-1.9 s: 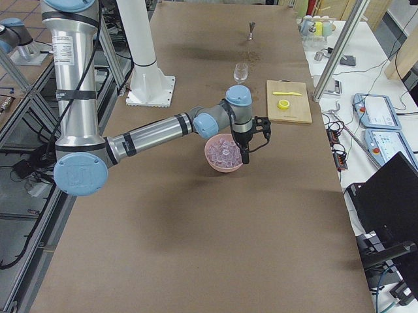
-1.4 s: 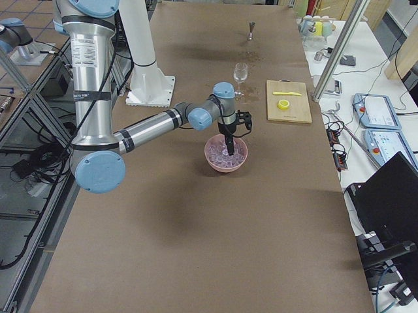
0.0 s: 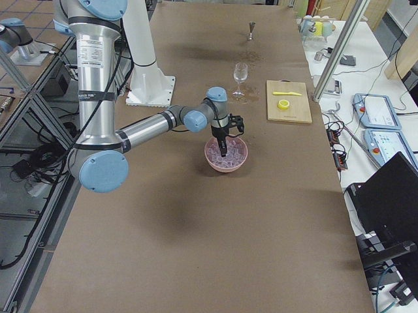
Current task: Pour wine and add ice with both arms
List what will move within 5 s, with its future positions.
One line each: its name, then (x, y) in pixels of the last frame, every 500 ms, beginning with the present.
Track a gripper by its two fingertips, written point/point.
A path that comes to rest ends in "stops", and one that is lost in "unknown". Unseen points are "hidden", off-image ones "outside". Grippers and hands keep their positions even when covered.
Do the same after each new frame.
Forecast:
clear ice cube: (226, 155) (226, 155) (226, 155) (227, 154) (229, 152) (230, 149) (241, 124) (246, 96) (243, 76) (245, 60) (243, 61)
robot's right gripper: (222, 151)/(224, 157) (223, 150)/(225, 156) (224, 150)/(226, 156) (225, 150)/(227, 156) (225, 150)/(227, 156) (228, 147)/(229, 152) (240, 122)/(242, 126) (245, 92)/(246, 97) (242, 71)/(242, 75) (244, 57)/(244, 61) (246, 59)/(246, 63)

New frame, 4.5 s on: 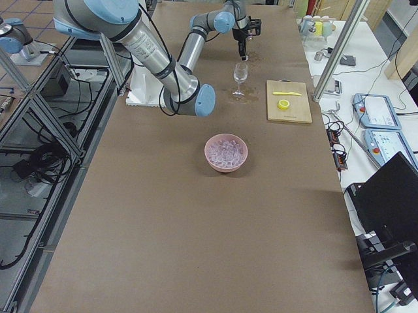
clear ice cube: (245, 59) (243, 61) (241, 62) (240, 65) (240, 70) (240, 76) stops
robot's right gripper: (245, 57)/(244, 61) (246, 59)/(246, 63) (243, 62)/(242, 66) (238, 62)/(238, 65) (238, 61)/(238, 65) (239, 57)/(238, 66) (245, 60)/(245, 69) (260, 88)/(263, 100) (256, 142)/(265, 156) (239, 175)/(245, 193) (230, 188)/(233, 207)

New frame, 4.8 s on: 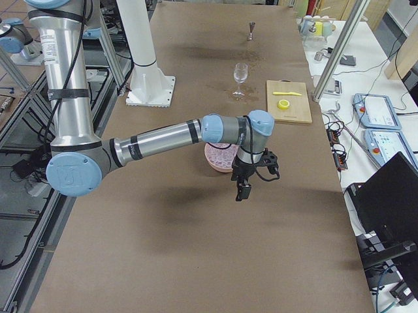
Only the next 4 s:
robot's right gripper: (234, 182)/(238, 200) (224, 198)/(225, 219) (218, 203)/(219, 225) (220, 199)/(222, 221) (221, 197)/(223, 219) stops

